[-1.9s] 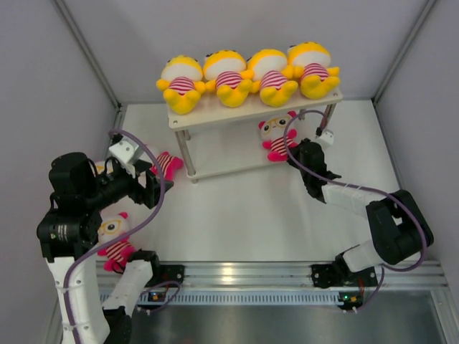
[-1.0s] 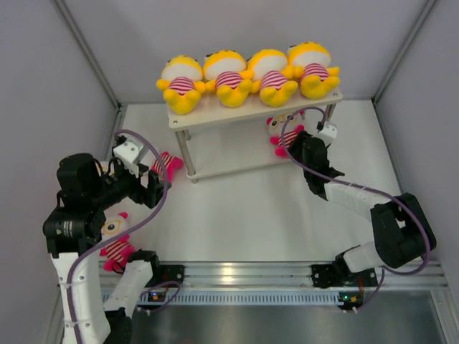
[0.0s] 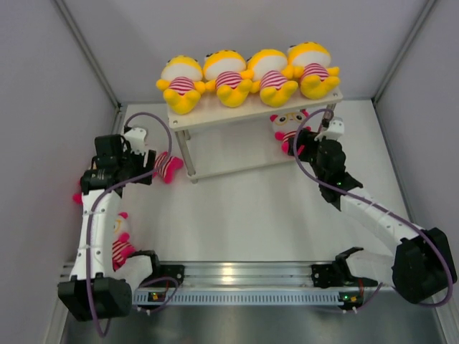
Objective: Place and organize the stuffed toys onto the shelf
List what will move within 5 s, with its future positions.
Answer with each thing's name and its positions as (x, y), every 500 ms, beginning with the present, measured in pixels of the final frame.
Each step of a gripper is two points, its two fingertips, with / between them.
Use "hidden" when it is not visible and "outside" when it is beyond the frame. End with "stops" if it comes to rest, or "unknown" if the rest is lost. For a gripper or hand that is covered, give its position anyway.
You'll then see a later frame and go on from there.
pink and white striped plush: (155, 162) (155, 162) (151, 159) (152, 157) (153, 157) (153, 165) (150, 166) (154, 172) (170, 180) (201, 187) (246, 157)
robot's left gripper: (130, 169)/(152, 174) (132, 163)/(152, 165) (131, 157)/(149, 156) (133, 150)/(152, 150) (131, 147)/(151, 147) (144, 157)/(144, 157) (134, 159)/(134, 159) (137, 167)/(137, 167) (140, 172)/(140, 172) (122, 175)/(146, 179) (116, 179)/(141, 182)
robot's right gripper: (291, 138)/(309, 141) (292, 135)/(311, 137) (290, 137)/(309, 137) (289, 141)/(308, 140) (289, 142)/(309, 141) (281, 149)/(300, 146) (217, 179)/(230, 166) (168, 209)/(177, 196) (164, 192)/(166, 189) (198, 203)/(198, 201) (258, 181)/(258, 179)

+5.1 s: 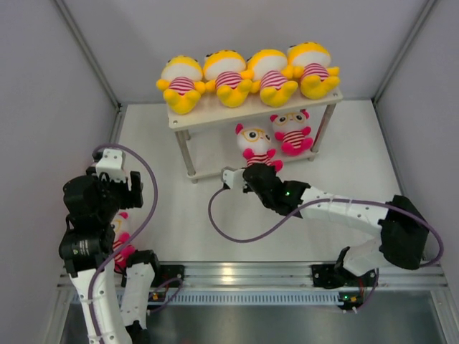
pink and white striped plush: (257, 148) (260, 132) stops
pink and white striped plush: hidden (95, 182) hidden (95, 182) (95, 182) (95, 182) (97, 181) (107, 180) (117, 178) (134, 182) (143, 184)
robot's left gripper: (116, 181)/(141, 183) (116, 182)/(141, 185) (117, 181)/(142, 184) (111, 192)/(135, 196) (104, 178)/(126, 181) (98, 166)/(120, 169) (107, 172)/(108, 172) (115, 166)/(116, 166) (118, 162)/(118, 162) (129, 167)/(130, 167) (134, 171)/(135, 171)
robot's right gripper: (262, 166)/(262, 165) (264, 147)/(264, 145) (265, 154)/(266, 141) (262, 155)/(266, 134) (260, 159)/(263, 138) (257, 164)/(260, 143) (257, 167)/(259, 145) (248, 170)/(253, 148) (189, 201)/(201, 175) (155, 230)/(152, 202) (154, 230)/(145, 210)

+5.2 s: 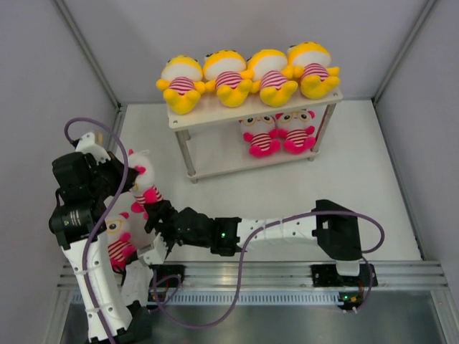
pink and white striped plush: (143, 184) (148, 183) (184, 204) (223, 199) (219, 159) (223, 154) (227, 150) (229, 145) stops
robot's left gripper: (135, 171)/(136, 171) (137, 172)/(137, 172) (123, 180)/(148, 175) (121, 180)/(148, 176) (122, 181)/(149, 178) (125, 183)/(151, 179) (127, 182)/(152, 179) (128, 180)/(153, 177) (129, 181)/(154, 178) stops
robot's right gripper: (153, 224)/(145, 207) (152, 205)/(152, 205) (174, 221)/(174, 220) (221, 217)/(220, 216) (213, 164)/(213, 163) (215, 170)/(215, 169) (226, 164)/(227, 161) (232, 161)/(235, 150) (240, 160)/(248, 144) (254, 140)/(269, 134) (261, 140)/(276, 137)

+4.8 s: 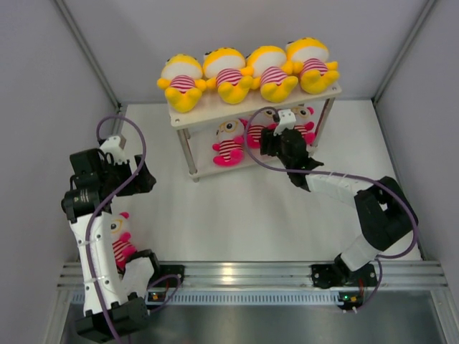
pink and white striped plush: (261, 126) (262, 126) (264, 128) (266, 131) stops
pink and white striped plush: (229, 143) (229, 143) (230, 142) (232, 142) (232, 142) (232, 142) (232, 141) (237, 139) stops
robot's left gripper: (129, 183)/(154, 180) (130, 183)/(155, 181) (130, 183)/(154, 181) (129, 183)/(154, 181) (129, 183)/(154, 181) (124, 185)/(150, 182) (121, 185)/(148, 183) (118, 186)/(146, 184) (107, 203)/(134, 207) (90, 229)/(115, 231) (115, 237)/(115, 237)
robot's right gripper: (261, 139)/(275, 136) (265, 140)/(272, 139) (276, 137)/(277, 137) (282, 138)/(285, 138) (280, 138)/(293, 136) (237, 157)/(254, 149) (240, 154)/(243, 153) (251, 148)/(254, 147) (245, 146)/(259, 141) stops

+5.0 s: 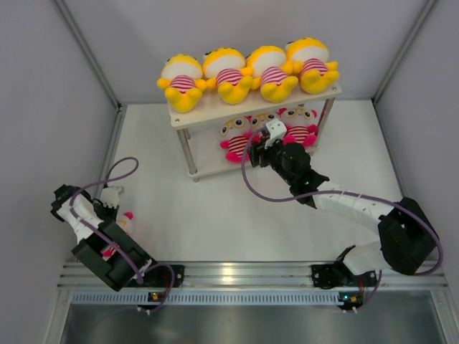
pink and white striped plush: (115, 237) (127, 224) (138, 210) (150, 197) (188, 196) (206, 170) (206, 146) (201, 144) (199, 145) (205, 145) (205, 145)
robot's left gripper: (115, 236)/(115, 236) (117, 199)/(117, 199) (143, 192)/(144, 192) (144, 193)/(145, 193) (130, 191)/(151, 197) (129, 191)/(150, 197) (130, 193)/(150, 199) stops
robot's right gripper: (246, 147)/(259, 139) (188, 186)/(190, 165) (168, 220)/(163, 200) (160, 207)/(160, 206) (198, 208)/(198, 207) (225, 177)/(224, 176) (212, 154)/(211, 153) (208, 149)/(207, 148) (206, 155)/(206, 154) (214, 158)/(214, 156) (215, 163)/(217, 147)

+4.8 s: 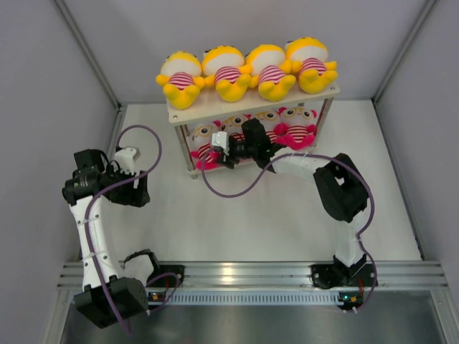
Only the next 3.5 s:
robot's left gripper: (129, 195)/(149, 199) (129, 195)/(149, 199) (130, 197)/(150, 202) (130, 198)/(151, 203) (131, 200)/(151, 204) (130, 209)/(152, 213) (133, 189)/(154, 193) (142, 193)/(162, 196)
robot's right gripper: (214, 163)/(215, 149) (214, 158)/(216, 141) (212, 152)/(212, 152) (214, 148)/(214, 148) (214, 156)/(227, 136) (251, 163)/(273, 150) (327, 180)/(352, 190) (334, 179)/(358, 193)

